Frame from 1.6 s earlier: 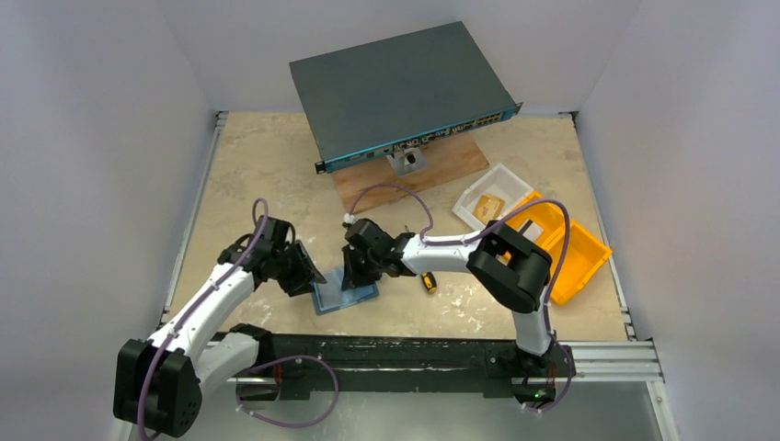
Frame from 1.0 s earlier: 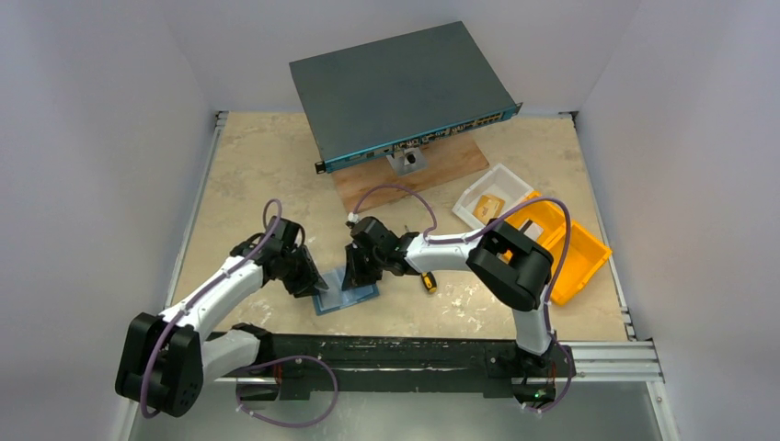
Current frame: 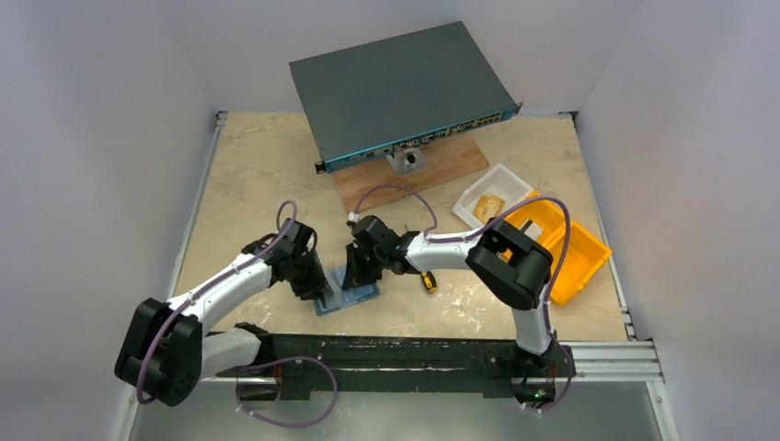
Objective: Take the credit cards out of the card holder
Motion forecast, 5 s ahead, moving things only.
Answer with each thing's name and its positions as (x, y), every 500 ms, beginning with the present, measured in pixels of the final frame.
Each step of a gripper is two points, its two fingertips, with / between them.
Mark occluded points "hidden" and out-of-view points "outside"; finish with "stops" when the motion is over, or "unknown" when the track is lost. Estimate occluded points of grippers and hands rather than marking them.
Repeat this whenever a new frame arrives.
robot's left gripper: (325, 295)/(331, 291) (329, 290)/(332, 288) (326, 291)/(327, 290) (328, 288)/(329, 287) (341, 281)/(345, 279) (359, 274)/(367, 271) (361, 276)/(368, 273) (352, 271)/(360, 268) (320, 283)/(325, 279) (320, 288)/(323, 286) (318, 287)/(321, 286)
robot's right gripper: (345, 288)/(346, 288) (345, 288)/(346, 288) (344, 286)/(350, 286) (345, 279)/(353, 278) (360, 256)/(368, 256) (375, 262)/(383, 262) (377, 263)/(385, 262) (369, 266)/(377, 265) (345, 282)/(353, 282) (338, 286)/(345, 286) (336, 287)/(343, 287)

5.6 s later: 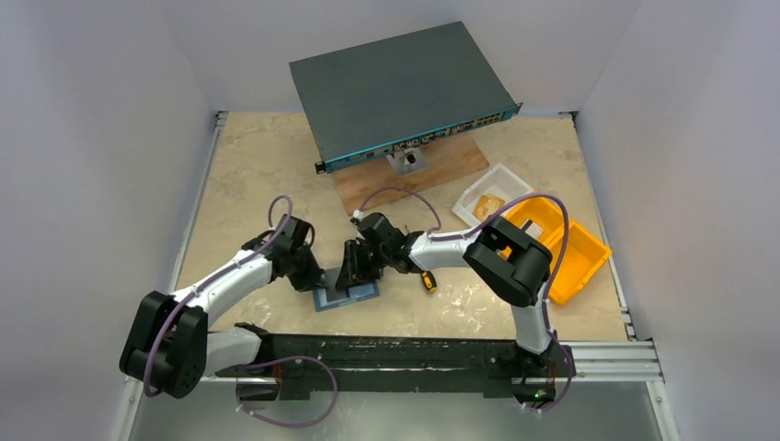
black credit card: (335, 285) (339, 283) (339, 283) (339, 283) (341, 282) (345, 281) (347, 281) (356, 275) (361, 266) (391, 250) (471, 242)
robot's left gripper: (325, 285)/(326, 284) (328, 284)/(328, 284) (328, 284)/(328, 283) (328, 284)/(328, 284) (327, 284)/(328, 283) (328, 284)/(328, 283) (328, 284)/(328, 283) (328, 284)/(329, 283) (318, 278)/(321, 275) (313, 273)/(340, 260) (317, 269)/(347, 262)
robot's right gripper: (337, 286)/(343, 287) (346, 282)/(352, 283) (347, 280)/(350, 282) (349, 281)/(350, 281) (353, 279)/(354, 280) (354, 274)/(358, 276) (349, 278)/(351, 278) (359, 273)/(360, 274) (361, 261)/(362, 262) (393, 244)/(394, 245) (479, 230)/(480, 231)

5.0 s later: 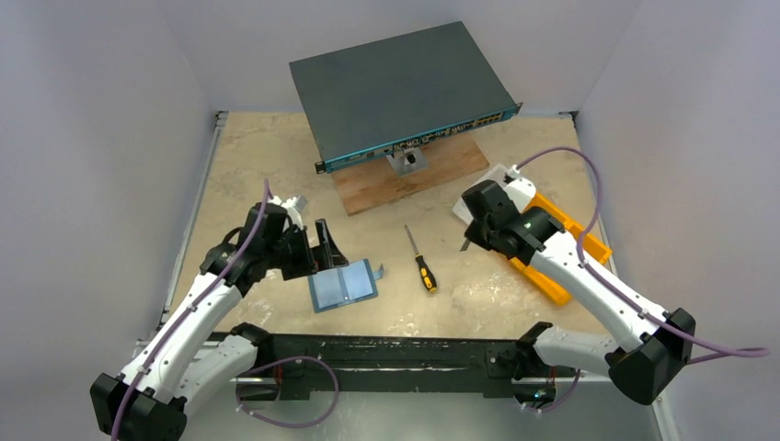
black credit card: (467, 241) (548, 250) (564, 260) (566, 265) hidden hidden (565, 266) stops
robot's left gripper: (317, 269)/(347, 261) (318, 268)/(348, 261) (317, 269)/(348, 262) (318, 269)/(348, 262) (318, 268)/(349, 261) (310, 268)/(343, 259) (288, 284)/(322, 268) (281, 294)/(307, 268) (285, 293)/(311, 266) (290, 291)/(313, 266) (311, 283)/(317, 278)
robot's right gripper: (475, 231)/(476, 232) (560, 239)/(561, 240) (582, 253)/(582, 254) (567, 247)/(583, 258) (510, 221)/(535, 234) (402, 257)/(434, 255) (348, 280)/(376, 270) (329, 285)/(352, 275) (327, 283)/(345, 276) (335, 281)/(339, 279) (344, 278)/(345, 278)

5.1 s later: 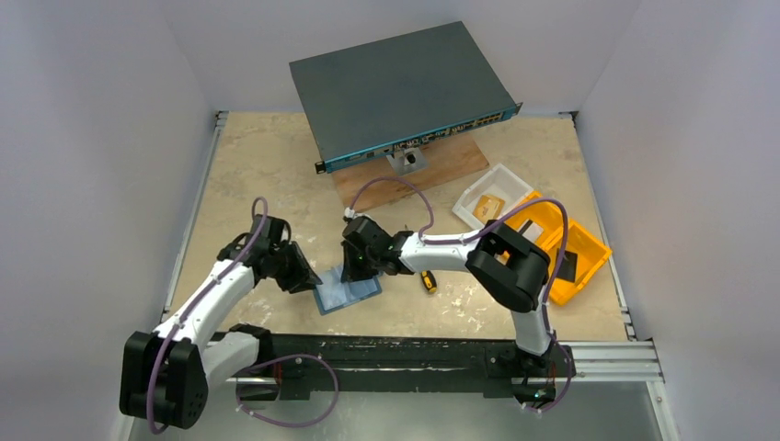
robot's left gripper: (315, 285)/(320, 281) (320, 287)/(323, 285) (328, 283)/(330, 282) (334, 282)/(334, 281) (336, 282)/(336, 281) (347, 278)/(348, 277) (360, 274)/(362, 274) (369, 270)/(371, 268) (321, 266)/(338, 257) (292, 285)/(315, 270) (301, 288)/(321, 275)
robot's right gripper: (344, 278)/(346, 278) (344, 279)/(345, 279) (344, 279)/(345, 279) (347, 278)/(351, 277) (348, 267)/(356, 266) (354, 263)/(362, 262) (364, 263)/(373, 261) (369, 264)/(379, 262) (344, 283)/(359, 278) (333, 287)/(349, 279) (335, 288)/(338, 287)

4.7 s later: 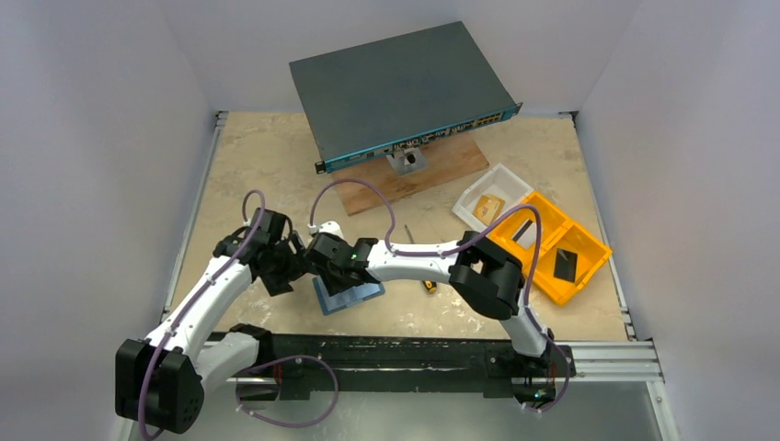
robot's left gripper: (293, 287)/(316, 272) (310, 289)/(322, 281) (320, 292)/(327, 288) (331, 289)/(333, 288) (328, 282)/(329, 282) (338, 278)/(339, 278) (357, 277)/(366, 274) (360, 282)/(379, 276) (348, 274)/(372, 265) (320, 274)/(327, 270) (318, 284)/(318, 283)
robot's right gripper: (333, 287)/(345, 281) (337, 288)/(339, 287) (338, 289)/(340, 288) (338, 289)/(340, 289) (337, 281)/(348, 280) (347, 265)/(359, 264) (369, 271)/(381, 271) (375, 267)/(388, 266) (373, 264)/(387, 263) (345, 284)/(357, 283) (334, 290)/(343, 289)

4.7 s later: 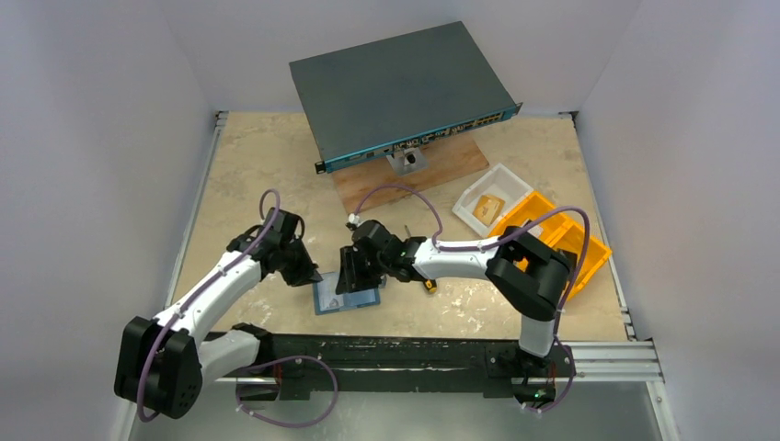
silver credit card: (331, 294) (332, 293) (333, 292) (337, 291) (339, 291) (342, 291) (343, 291) (346, 291) (350, 289) (355, 288) (362, 287)
robot's right gripper: (337, 291)/(347, 289) (333, 285)/(343, 285) (336, 287)/(345, 287) (337, 288)/(346, 288) (341, 287)/(349, 288) (347, 287)/(352, 289) (351, 287)/(354, 288) (354, 286)/(355, 287) (361, 285)/(361, 285) stops

